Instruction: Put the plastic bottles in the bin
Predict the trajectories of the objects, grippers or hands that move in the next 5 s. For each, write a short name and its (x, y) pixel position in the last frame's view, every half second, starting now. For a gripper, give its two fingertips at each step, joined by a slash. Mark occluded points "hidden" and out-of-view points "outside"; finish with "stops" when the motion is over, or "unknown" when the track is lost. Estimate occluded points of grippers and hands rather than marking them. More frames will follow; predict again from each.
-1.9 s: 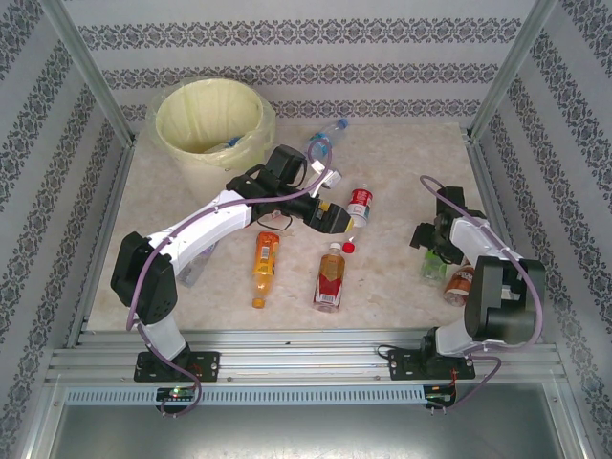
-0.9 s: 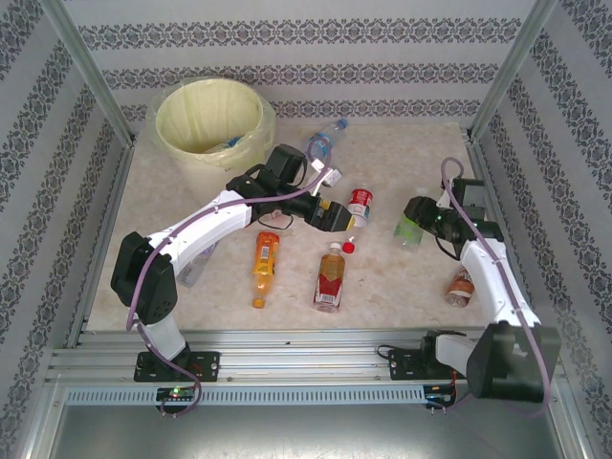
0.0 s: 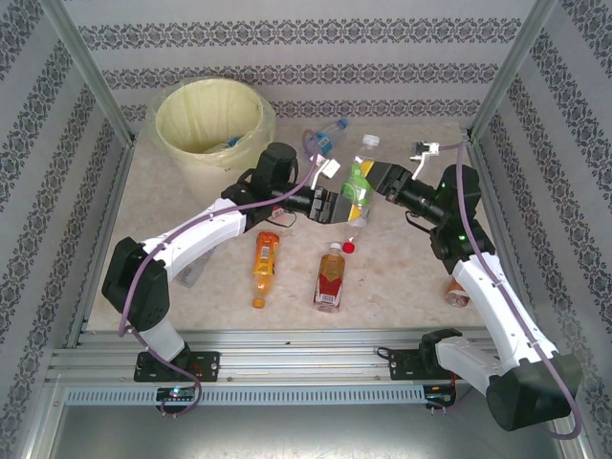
clear bottle with green label: (361, 177) (358, 173) (357, 173) (358, 173) (349, 163) (325, 121) (288, 114) (251, 110) (219, 111) (228, 142) hidden
robot's left gripper: (349, 209)/(359, 214) (355, 207)/(359, 210) (354, 206)/(357, 208) (352, 206)/(355, 208) (341, 196)/(346, 199) (305, 151)/(321, 160) (247, 131)/(267, 139) (196, 128)/(216, 132) (196, 136)/(218, 139) (194, 134)/(225, 137) (217, 119)/(253, 124)
robot's right gripper: (363, 166)/(369, 170) (361, 162)/(366, 165) (360, 163)/(365, 166) (359, 164)/(366, 168) (376, 181)/(389, 184) (378, 200)/(397, 200) (378, 204)/(399, 202) (378, 207)/(398, 205) (378, 207)/(399, 205) (379, 207)/(400, 206) (397, 211)/(425, 223)

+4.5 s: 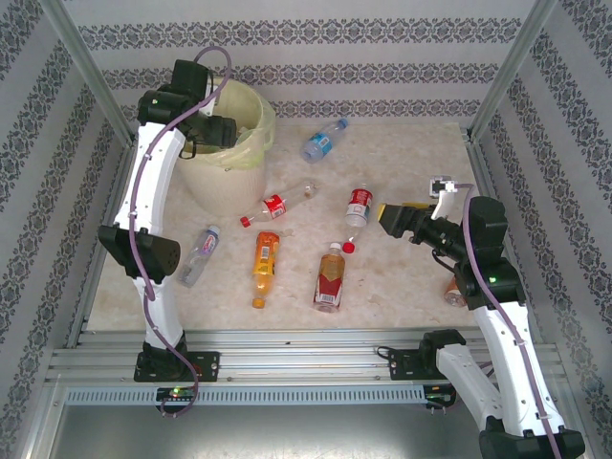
brown Nescafe bottle: (466, 280) (466, 280) (466, 280) (465, 279) (464, 277) (455, 270) (444, 257) (419, 231) (389, 195) (373, 176) (363, 170)
robot's left gripper: (195, 134)/(226, 137) (223, 120)/(259, 125) (306, 170)/(329, 187) (333, 196)/(351, 214) (335, 199)/(353, 217) (334, 199)/(352, 218) (334, 199)/(352, 218) (334, 204)/(352, 221) (342, 208)/(358, 220) (353, 204)/(360, 207) (358, 195)/(361, 198)
robot's right gripper: (380, 207)/(401, 206) (400, 213)/(429, 226) (440, 236)/(471, 258) (462, 258)/(487, 284) (453, 261)/(473, 286) (446, 261)/(462, 282) (437, 254)/(448, 269) (414, 224)/(422, 236) (384, 183)/(391, 189) (366, 166)/(371, 169) (356, 169)/(361, 171)

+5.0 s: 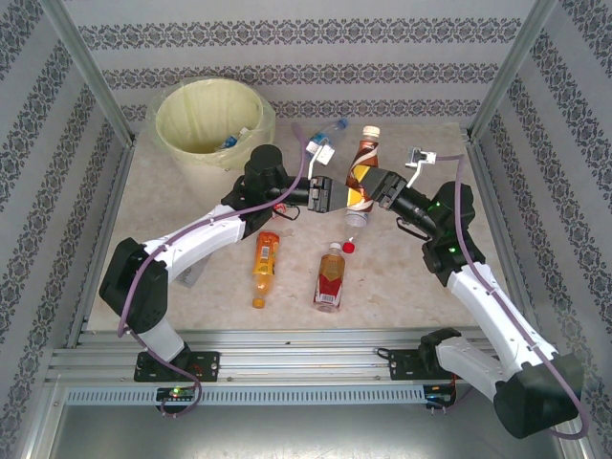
brown Nescafe bottle: (363, 170) (361, 169) (358, 169) (343, 147) (297, 112) (242, 99) (226, 106) hidden hidden hidden (219, 139)
robot's left gripper: (358, 195)/(361, 198) (358, 195)/(360, 196) (357, 196)/(359, 197) (340, 175)/(348, 178) (288, 127)/(305, 134) (220, 119)/(239, 124) (211, 129)/(231, 132) (211, 133)/(237, 137) (216, 132)/(243, 136) (217, 134)/(249, 141) (281, 169)/(309, 187)
robot's right gripper: (356, 169)/(361, 171) (355, 167)/(359, 169) (358, 172)/(367, 175) (372, 207)/(390, 202) (374, 213)/(396, 206) (374, 215)/(397, 208) (372, 214)/(395, 208) (371, 215)/(395, 209) (372, 213)/(396, 208) (373, 211)/(400, 214) (371, 209)/(399, 216)

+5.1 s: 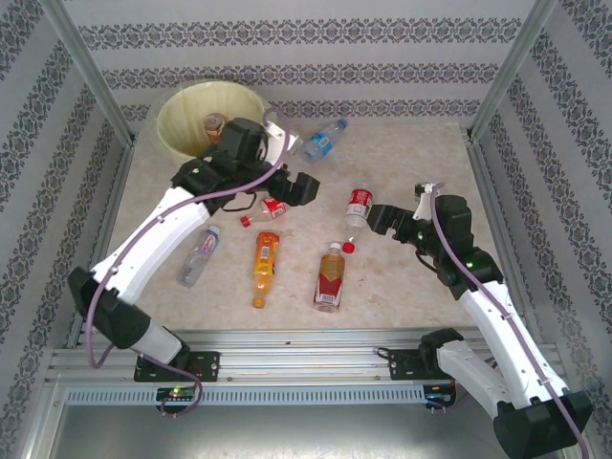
robot's left gripper: (288, 169)/(316, 186) (319, 162)/(348, 179) (324, 151)/(350, 170) (309, 153)/(334, 169) (311, 162)/(339, 178) (296, 176)/(325, 196) (285, 191)/(312, 214) stops
robot's right gripper: (371, 210)/(399, 217) (375, 214)/(403, 221) (380, 218)/(408, 225) (378, 224)/(406, 231) (375, 215)/(402, 224) (366, 174)/(392, 187) (338, 150)/(359, 167) (321, 137)/(339, 156) (311, 139)/(328, 158) (310, 139)/(325, 158) (310, 143)/(324, 161)

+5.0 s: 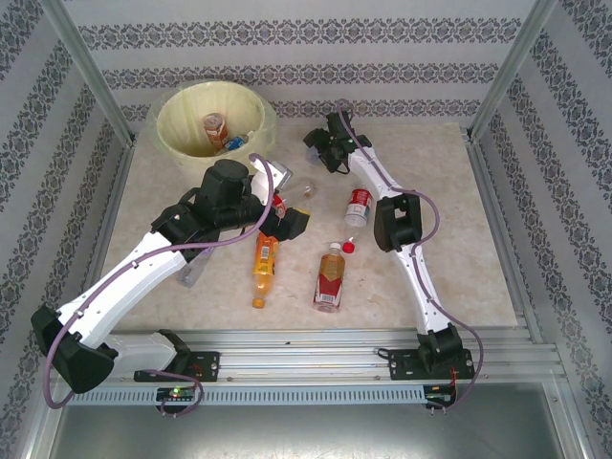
water bottle with blue label and cap: (324, 142) (329, 139) (342, 129) (350, 141) (347, 168) (342, 181) (339, 182) (314, 165) (271, 137) (228, 108) (228, 127)
robot's left gripper: (280, 191)/(308, 215) (280, 191)/(307, 214) (285, 194)/(311, 216) (300, 188)/(326, 202) (322, 176)/(344, 183) (332, 176)/(350, 180) (335, 177)/(347, 180) (315, 158)/(329, 161) (245, 100)/(268, 105) (216, 98)/(242, 105) (217, 117)/(245, 128)
robot's right gripper: (310, 143)/(324, 161) (313, 150)/(326, 162) (332, 138)/(345, 147) (342, 165)/(354, 169) (346, 202)/(354, 203) (338, 211)/(345, 210) (334, 214)/(343, 211) (342, 222)/(356, 215) (348, 223)/(364, 215) stops

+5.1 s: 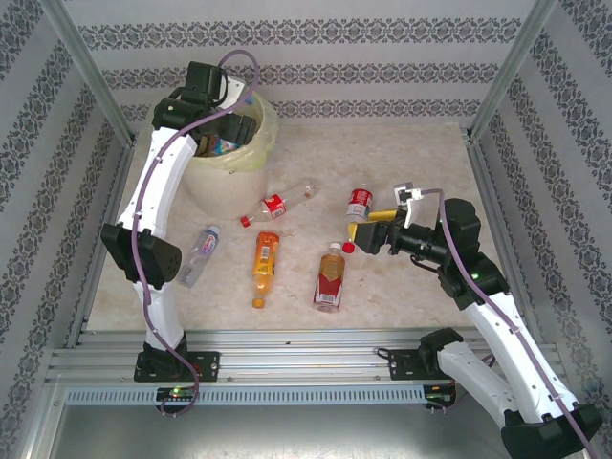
water bottle with blue label and cap: (228, 131) (218, 140) stops
slim clear bottle with purple label: (198, 257) (198, 257) (198, 257) (198, 257) (198, 257) (198, 257) (204, 257) (186, 239) (167, 183) (158, 131) (189, 95)
robot's left gripper: (216, 117)/(246, 129) (220, 116)/(252, 126) (195, 167)/(232, 173) (185, 232)/(222, 230) (184, 251)/(218, 245) (186, 256)/(217, 250) (193, 268)/(213, 263) (181, 251)/(196, 244) (150, 207)/(168, 199) (149, 143)/(168, 139) (178, 101)/(197, 103)
robot's right gripper: (349, 226)/(368, 217) (351, 224)/(370, 217) (351, 227)/(372, 220) (349, 231)/(368, 223) (337, 249)/(348, 235) (335, 251)/(346, 237) (335, 252)/(346, 237) (335, 250)/(347, 236) (337, 252)/(348, 236) stops

